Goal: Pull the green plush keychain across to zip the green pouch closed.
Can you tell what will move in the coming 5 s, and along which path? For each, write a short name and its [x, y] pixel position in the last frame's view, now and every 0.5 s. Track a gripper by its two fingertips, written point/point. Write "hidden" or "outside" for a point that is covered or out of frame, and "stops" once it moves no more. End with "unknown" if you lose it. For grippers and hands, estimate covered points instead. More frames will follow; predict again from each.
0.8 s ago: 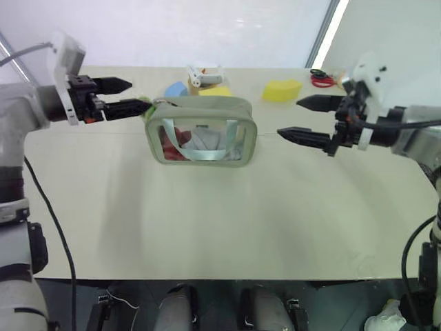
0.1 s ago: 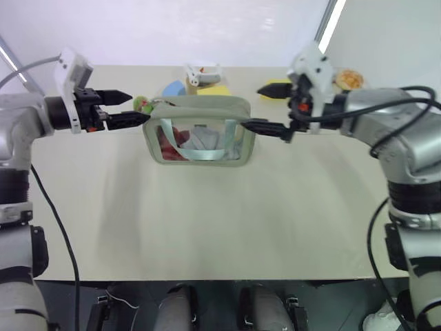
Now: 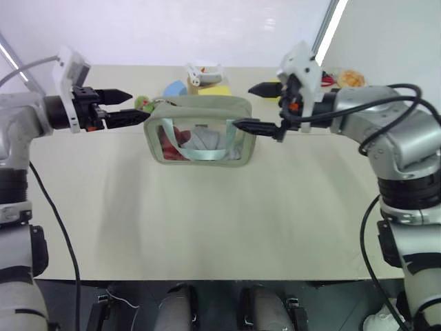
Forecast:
green zippered pouch: [200, 130] [202, 132] [197, 141] [193, 150] [194, 151] [195, 152] [195, 152] [194, 152] [196, 152] [199, 151] [201, 152]
green plush keychain: [145, 105] [143, 108] [138, 119] [134, 130] [133, 130] [136, 129] [162, 123] [192, 117] [196, 119] stops
left gripper: [133, 96]/[151, 114] [154, 110]/[170, 133] [147, 105]/[164, 128] [141, 100]/[158, 122] [105, 103]/[125, 122] [123, 115]/[139, 133] [156, 112]/[166, 127] [191, 105]/[194, 117] [141, 109]/[151, 136] [151, 134]/[156, 141] [154, 137]/[158, 143]
right gripper: [247, 90]/[232, 123] [223, 116]/[217, 130] [219, 126]/[214, 140] [216, 136]/[211, 151] [234, 140]/[231, 153] [237, 144]/[233, 154] [236, 143]/[232, 152] [236, 141]/[232, 150] [236, 140]/[232, 148] [238, 139]/[234, 147] [213, 94]/[207, 119]

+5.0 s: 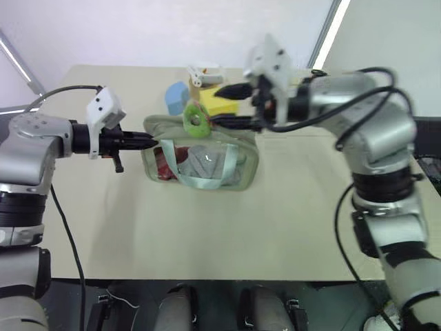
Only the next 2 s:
green plush keychain: [197, 120] [198, 121] [223, 140] [248, 159] [265, 168]
left gripper: [154, 137]/[158, 143] [155, 137]/[160, 143] [153, 137]/[163, 152] [151, 137]/[165, 160] [150, 137]/[167, 165]
right gripper: [213, 94]/[207, 119] [194, 121]/[190, 143] [218, 141]/[215, 157] [241, 160]/[239, 170] [261, 168]/[259, 178]

